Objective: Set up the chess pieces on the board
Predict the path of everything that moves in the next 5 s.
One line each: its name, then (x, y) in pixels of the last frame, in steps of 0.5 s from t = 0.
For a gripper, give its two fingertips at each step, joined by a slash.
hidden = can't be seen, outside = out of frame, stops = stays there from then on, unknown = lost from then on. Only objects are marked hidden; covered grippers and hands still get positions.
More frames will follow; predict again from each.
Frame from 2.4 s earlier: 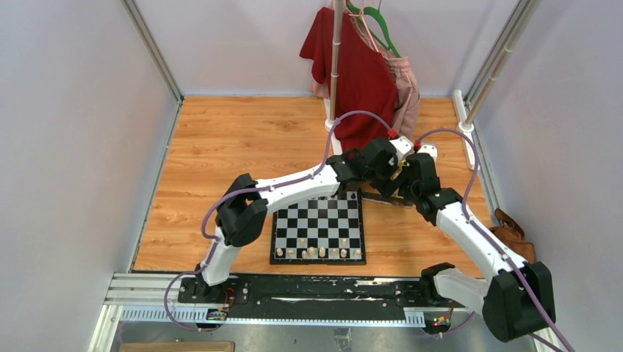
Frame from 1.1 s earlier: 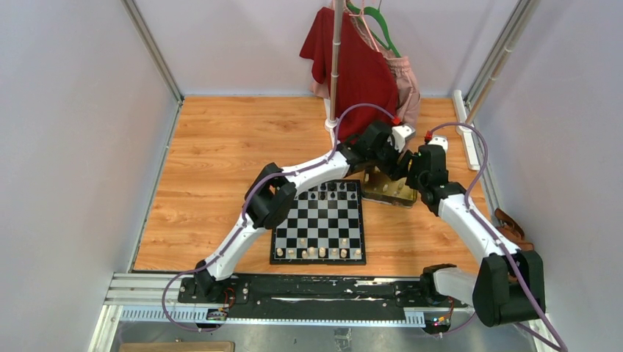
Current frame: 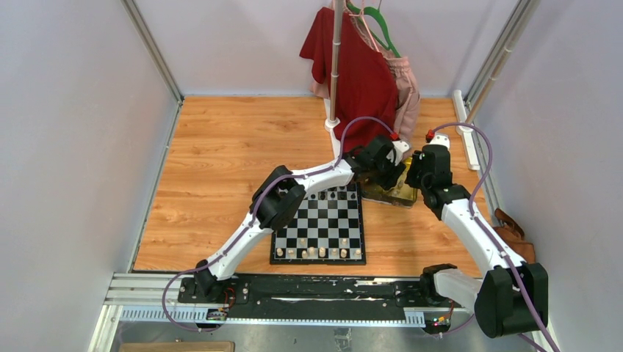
robot's left gripper: (387, 176)/(396, 185) (387, 174)/(396, 183) (393, 168)/(401, 177) (394, 170)/(402, 177) (397, 170)/(403, 175) (396, 172)/(401, 177) (397, 173)/(399, 175) (391, 173)/(393, 175) (389, 160)/(392, 162) (374, 160)/(377, 162) (362, 168)/(365, 170)
robot's right gripper: (409, 172)/(414, 173) (409, 172)/(413, 173) (408, 172)/(412, 173) (408, 172)/(411, 172) (409, 171)/(411, 172) (408, 171)/(411, 172) (408, 171)/(410, 172) (405, 174)/(412, 176) (400, 183)/(408, 184) stops

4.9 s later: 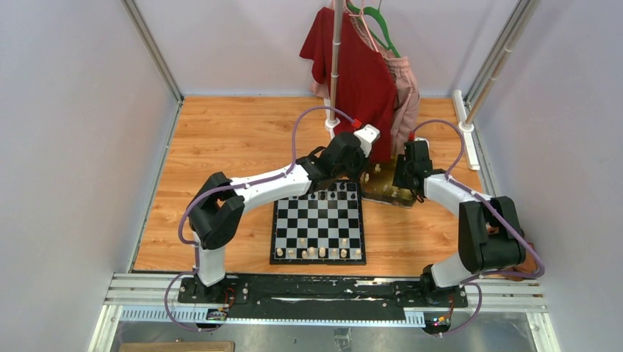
robot's left gripper: (364, 166)/(367, 168) (351, 173)/(353, 175) (330, 182)/(332, 184) (306, 195)/(309, 196) (292, 218)/(295, 220) (289, 226)/(292, 228) (290, 232)/(293, 233) (291, 236)/(293, 238) (290, 237)/(294, 239) (287, 235)/(296, 240) (289, 221)/(298, 226)
robot's right gripper: (396, 181)/(404, 182) (399, 181)/(400, 181) (399, 180)/(400, 180) (401, 169)/(402, 170) (380, 177)/(381, 177) (360, 195)/(361, 194) (353, 206)/(354, 206) (351, 208)/(352, 207) (350, 208)/(351, 208) (346, 209)/(347, 209) (335, 223)/(335, 222)

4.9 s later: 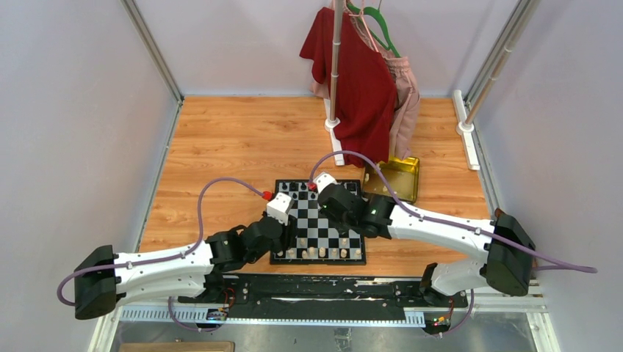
robot's left gripper: (289, 224)/(299, 229) (280, 212)/(290, 215) (275, 210)/(285, 213) (268, 208)/(289, 214) (267, 208)/(292, 216) (270, 204)/(296, 212) (307, 195)/(331, 210) (329, 189)/(351, 206) (331, 187)/(354, 205) stops
robot's right gripper: (336, 219)/(336, 218) (333, 232)/(333, 232) (332, 239)/(332, 238) (331, 241)/(332, 241) (330, 243)/(333, 240) (330, 238)/(336, 232) (359, 189)/(366, 186) (377, 181)/(384, 180) (372, 179)/(378, 177) (366, 173)/(372, 171) (363, 174)/(370, 171)

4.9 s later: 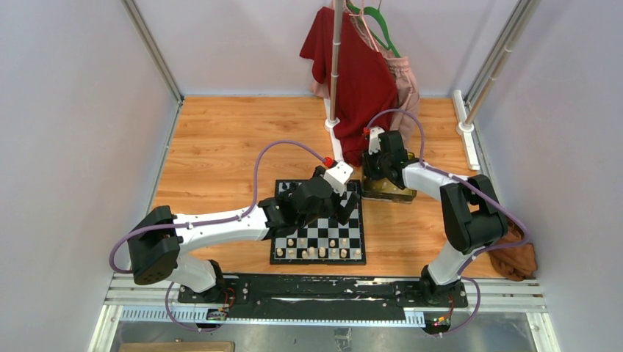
robot's left gripper: (333, 187)/(356, 205) (335, 190)/(357, 207) (336, 190)/(358, 207) (336, 190)/(358, 207) (336, 191)/(358, 207) (331, 191)/(354, 206) (316, 189)/(340, 202) (302, 187)/(328, 197) stops
robot's right gripper: (364, 173)/(371, 171) (359, 175)/(368, 171) (355, 176)/(363, 173) (356, 173)/(357, 173) (361, 173)/(362, 173) (365, 168)/(366, 168) (356, 191)/(357, 191) (352, 221)/(353, 220) (355, 237)/(356, 236) (352, 237)/(353, 236) (349, 238)/(350, 237)

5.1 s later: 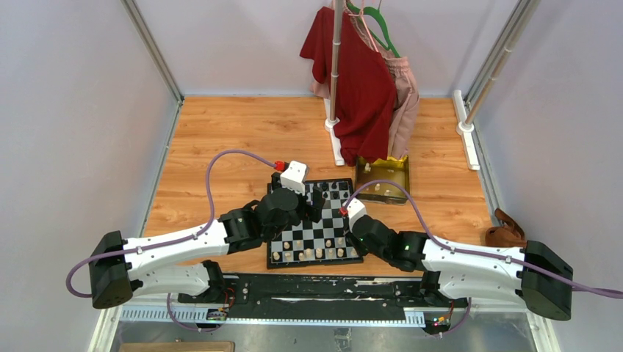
robot's left gripper: (298, 189)/(324, 198) (298, 189)/(324, 198) (298, 189)/(324, 198) (298, 189)/(324, 199) (299, 190)/(325, 200) (296, 186)/(323, 195) (273, 182)/(300, 184) stops
robot's right gripper: (349, 238)/(350, 237) (350, 239)/(351, 238) (351, 240)/(352, 239) (348, 239)/(352, 236) (351, 227)/(359, 221) (374, 185)/(387, 181) (363, 170)/(375, 167) (361, 166)/(373, 163) (364, 163)/(370, 162) stops

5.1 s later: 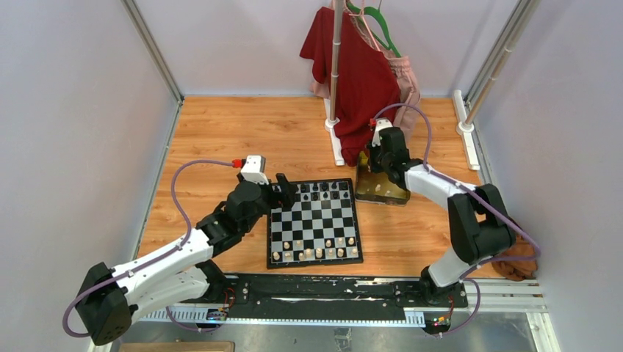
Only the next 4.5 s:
robot's left gripper: (270, 183)/(296, 184) (256, 187)/(282, 185) (238, 187)/(265, 182) (237, 189)/(263, 184) (237, 189)/(263, 185) (237, 190)/(264, 185) (240, 190)/(266, 185) (241, 190)/(267, 185) (242, 189)/(268, 185) (249, 188)/(275, 184)
robot's right gripper: (370, 161)/(371, 161) (349, 181)/(350, 180) (321, 221)/(323, 220) (314, 230)/(315, 229) (315, 234)/(316, 233) (316, 238)/(317, 237) (316, 239)/(317, 237) (315, 241)/(318, 237) (314, 237)/(320, 230) (344, 189)/(353, 184)

